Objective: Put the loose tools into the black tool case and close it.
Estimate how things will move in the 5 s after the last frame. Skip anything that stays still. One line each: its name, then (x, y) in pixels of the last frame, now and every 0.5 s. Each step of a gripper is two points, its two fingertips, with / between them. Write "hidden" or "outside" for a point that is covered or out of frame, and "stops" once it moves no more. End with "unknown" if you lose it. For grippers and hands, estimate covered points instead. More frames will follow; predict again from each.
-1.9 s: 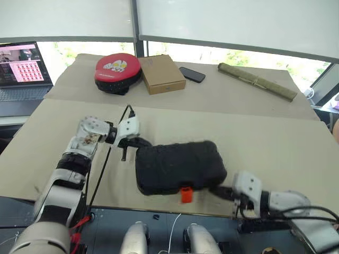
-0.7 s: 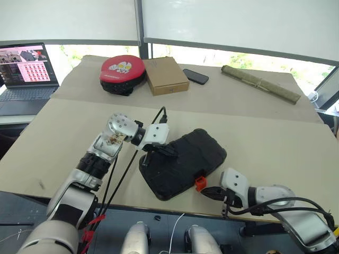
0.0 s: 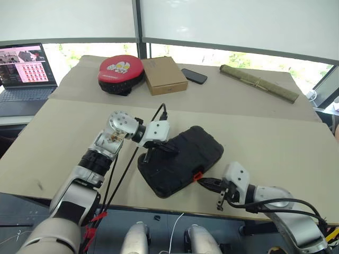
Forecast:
left gripper: (180, 150)/(179, 152) (178, 152)/(177, 154) (179, 153)/(177, 156) (181, 155)/(180, 157) (185, 156)/(183, 159) stops
right gripper: (197, 181)/(199, 179) (198, 181)/(200, 179) (198, 189)/(199, 188) (199, 182)/(201, 179) (202, 178)/(205, 174) (201, 183)/(210, 176) (194, 184)/(203, 178) (193, 183)/(202, 178) (197, 183)/(200, 180) (191, 184)/(203, 174) (192, 183)/(203, 175)

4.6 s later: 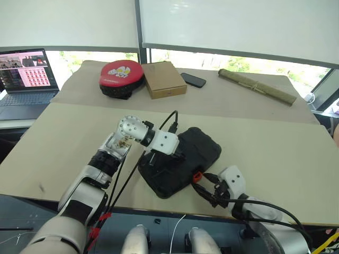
right gripper: (191, 183)/(202, 174) (193, 183)/(203, 176) (195, 184)/(204, 177) (202, 188)/(209, 182) (196, 186)/(198, 183) (194, 183)/(196, 180) (198, 186)/(200, 184) (202, 189)/(203, 188) (199, 187)/(200, 186) (197, 187)/(199, 185) (196, 185)/(197, 183)

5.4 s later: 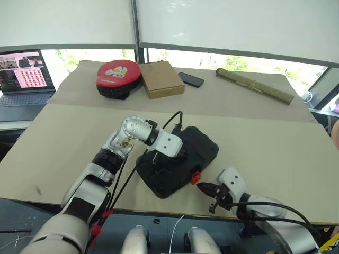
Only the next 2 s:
right gripper: (196, 185)/(198, 183) (195, 182)/(197, 180) (193, 180)/(196, 177) (195, 172)/(198, 170) (197, 165)/(199, 163)

